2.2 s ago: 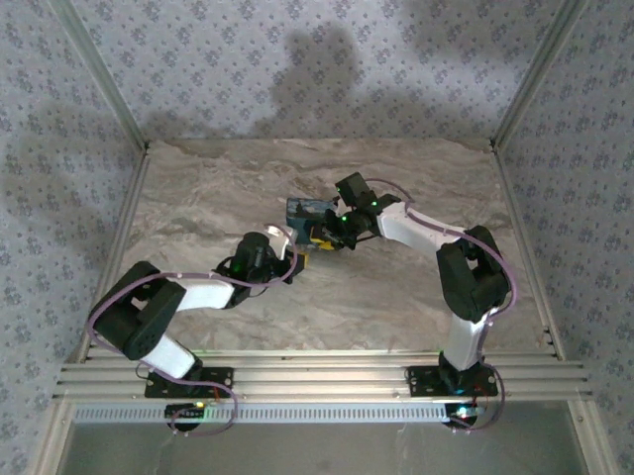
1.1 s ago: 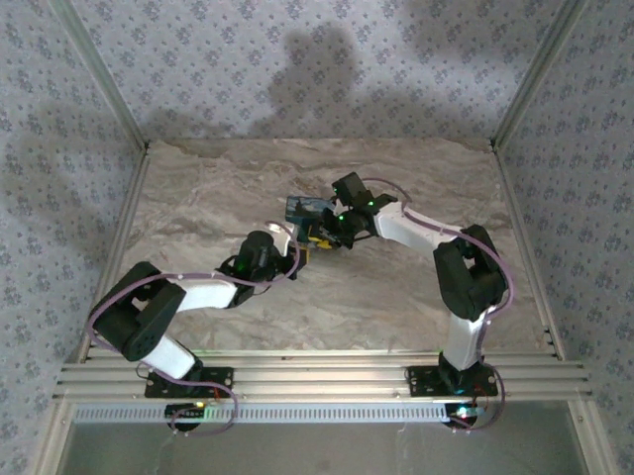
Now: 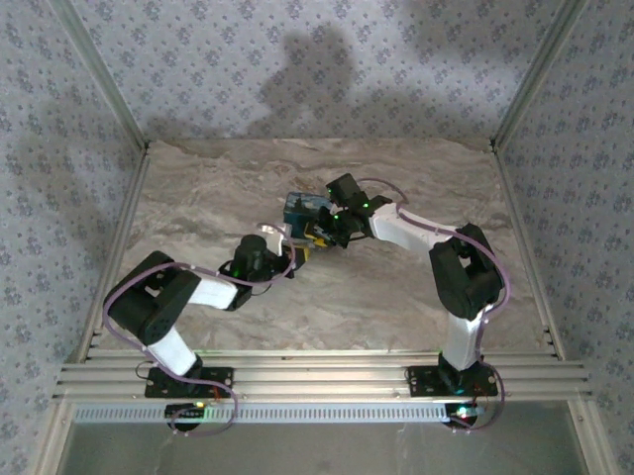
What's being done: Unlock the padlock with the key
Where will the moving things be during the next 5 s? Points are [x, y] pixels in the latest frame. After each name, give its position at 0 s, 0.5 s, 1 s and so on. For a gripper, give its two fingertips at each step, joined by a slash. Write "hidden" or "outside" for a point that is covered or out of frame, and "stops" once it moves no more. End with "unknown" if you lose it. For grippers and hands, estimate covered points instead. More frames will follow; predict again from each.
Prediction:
robot's left gripper: [306, 250]/[306, 250] [303, 249]/[303, 249] [302, 249]/[302, 249] [304, 249]/[304, 249] [305, 249]/[305, 249] [297, 253]/[304, 255] [291, 258]/[296, 258] [295, 246]/[299, 246] [299, 249]/[303, 249] [304, 250]/[304, 250] [300, 253]/[300, 253]
robot's right gripper: [308, 236]/[313, 239] [307, 238]/[312, 241] [307, 240]/[312, 243] [307, 240]/[311, 243] [306, 242]/[311, 245] [304, 240]/[308, 243] [303, 242]/[308, 245] [303, 243]/[308, 246] [302, 243]/[306, 246] [301, 243]/[308, 248] [298, 246]/[314, 255]

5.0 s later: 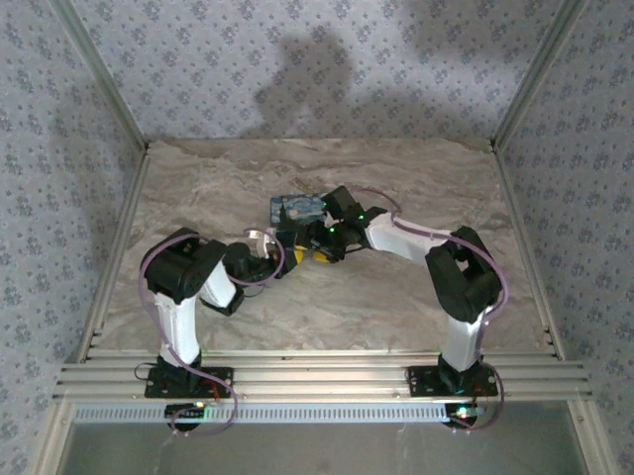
small blue padlock: [307, 254] [305, 258] [304, 260] [299, 260] [294, 258] [289, 257] stops
small metal key: [302, 254] [301, 258] [300, 261] [298, 262] [292, 262] [284, 260] [279, 261] [280, 262] [285, 262] [287, 258] [289, 256]
robot's left gripper: [300, 253]/[300, 253] [301, 258]/[301, 258] [300, 262]/[300, 262] [298, 264]/[298, 264] [288, 264]/[296, 264] [275, 271]/[283, 268] [274, 267]/[279, 261] [277, 268]/[280, 261] [282, 265]/[284, 258] [286, 260]/[287, 256] [286, 256]/[287, 256]
robot's right gripper: [299, 246]/[314, 255] [304, 249]/[319, 259] [299, 249]/[313, 259] [300, 252]/[303, 254] [294, 252]/[295, 253] stops

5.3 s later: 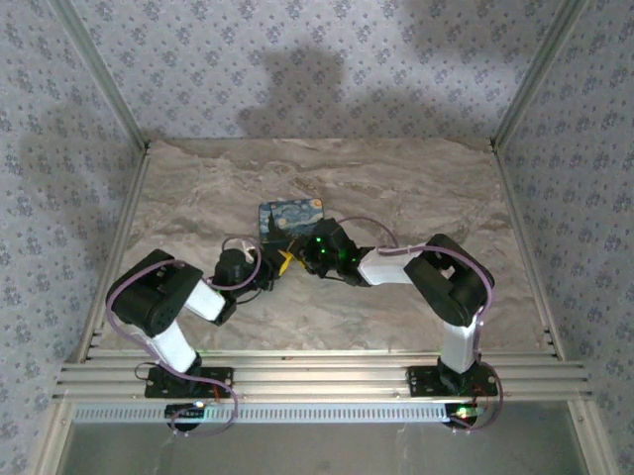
robot's left gripper: [289, 257]/[289, 257] [286, 263]/[288, 256] [287, 265]/[289, 260] [289, 262]/[289, 262] stops
robot's right gripper: [290, 251]/[296, 257] [293, 255]/[293, 255] [292, 254]/[293, 255] [293, 254]/[293, 254] [293, 255]/[293, 256] [292, 258]/[293, 258] [289, 260]/[296, 267] [293, 255]/[306, 267] [292, 256]/[305, 268] [289, 257]/[299, 268] [291, 258]/[294, 261]

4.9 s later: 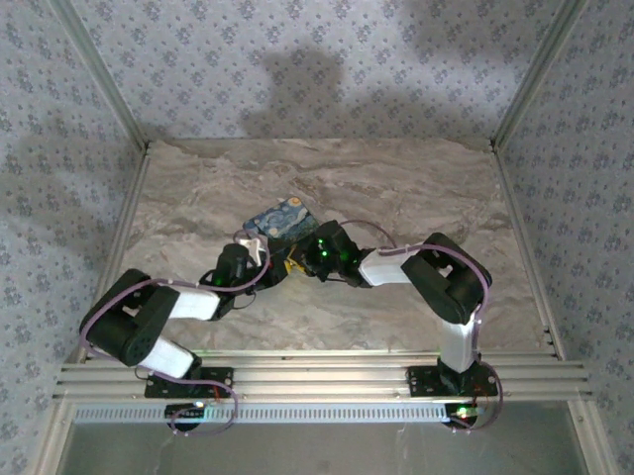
Starry Night tin box: [282, 227] [288, 231] [294, 235] [308, 239] [311, 236] [311, 234] [311, 232] [311, 231] [309, 231] [304, 232] [299, 237]
small blue padlock: [290, 260] [297, 263] [305, 267] [314, 274] [304, 267] [299, 263] [297, 260] [295, 258] [292, 256] [283, 257] hidden
robot's left gripper: [289, 267]/[289, 267] [282, 273]/[289, 271] [274, 268]/[283, 265] [275, 267]/[282, 265] [283, 269]/[292, 266] [291, 270]/[299, 266] [298, 263]/[298, 263] [294, 265]/[294, 265] [290, 265]/[290, 265] [277, 265]/[277, 265] [272, 271]/[272, 271]
robot's right gripper: [291, 258]/[294, 261] [298, 262]/[302, 264] [307, 263]/[311, 264] [314, 271]/[319, 270] [301, 263]/[305, 265] [297, 259]/[301, 261] [297, 256]/[300, 258] [291, 255]/[306, 266] [304, 241]/[321, 252] [313, 237]/[331, 246] [328, 239]/[346, 248]

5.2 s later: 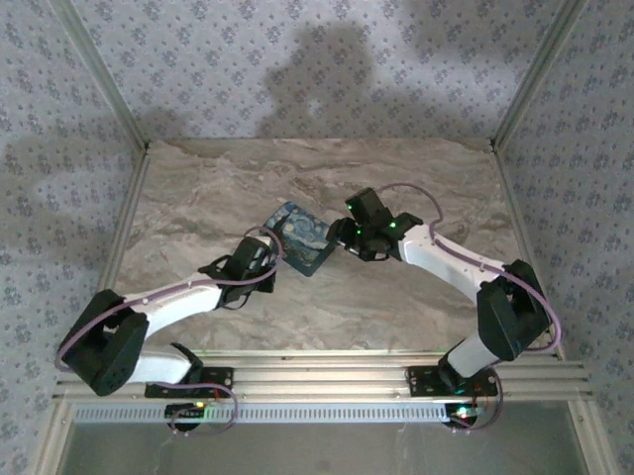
Starry Night tin box: [298, 238] [288, 240] [282, 240] stops
robot's left gripper: [268, 273]/[268, 273] [250, 265]/[250, 265] [245, 264]/[245, 264] [245, 267]/[245, 267] [249, 261]/[249, 260] [251, 263]/[251, 263] [256, 265]/[256, 265] [257, 260]/[257, 260] [248, 255]/[248, 255] [255, 254]/[255, 254] [255, 254]/[255, 254]
robot's right gripper: [332, 238]/[350, 248] [344, 240]/[361, 251] [347, 244]/[364, 255] [347, 242]/[364, 253] [343, 245]/[360, 254] [325, 248]/[342, 255] stops

